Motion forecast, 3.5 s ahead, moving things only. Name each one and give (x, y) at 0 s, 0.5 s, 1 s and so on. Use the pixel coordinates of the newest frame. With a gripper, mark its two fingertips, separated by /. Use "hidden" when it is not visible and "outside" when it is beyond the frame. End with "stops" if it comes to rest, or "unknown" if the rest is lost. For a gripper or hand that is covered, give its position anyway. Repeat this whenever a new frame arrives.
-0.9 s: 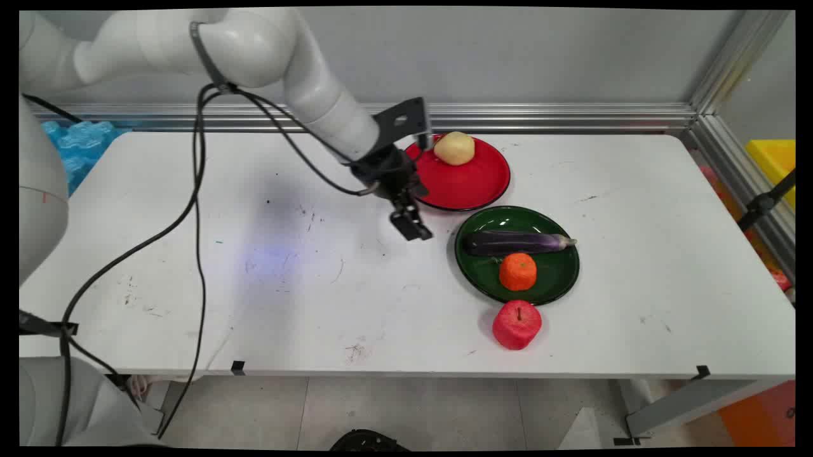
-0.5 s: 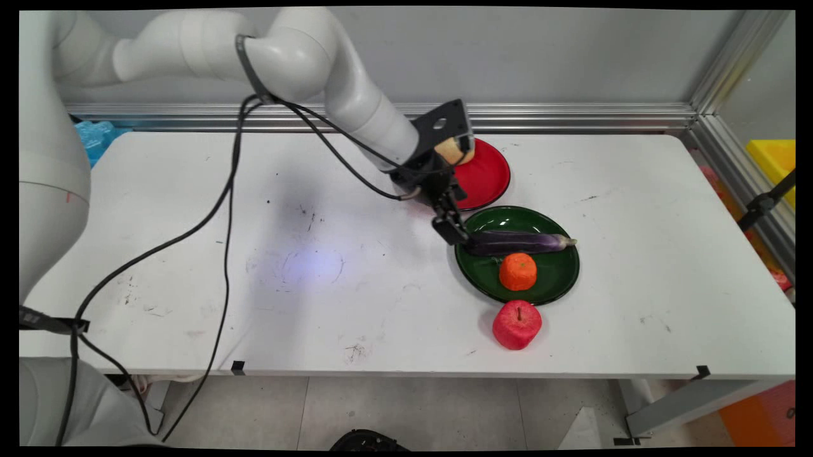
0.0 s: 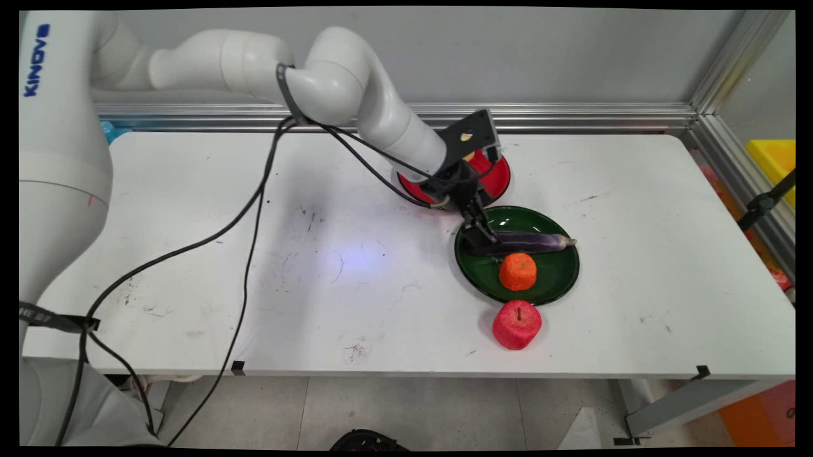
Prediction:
purple eggplant: (517, 242) (517, 242) (520, 240) (523, 236) (526, 207) (498, 180) (482, 174) (467, 169)
robot gripper: (493, 240)/(479, 249) (496, 241)/(486, 252) (499, 239)/(489, 251) (502, 237)/(493, 249) (504, 209)/(495, 220) (477, 181)/(468, 191) (463, 174)/(454, 183) (449, 168)/(440, 177)

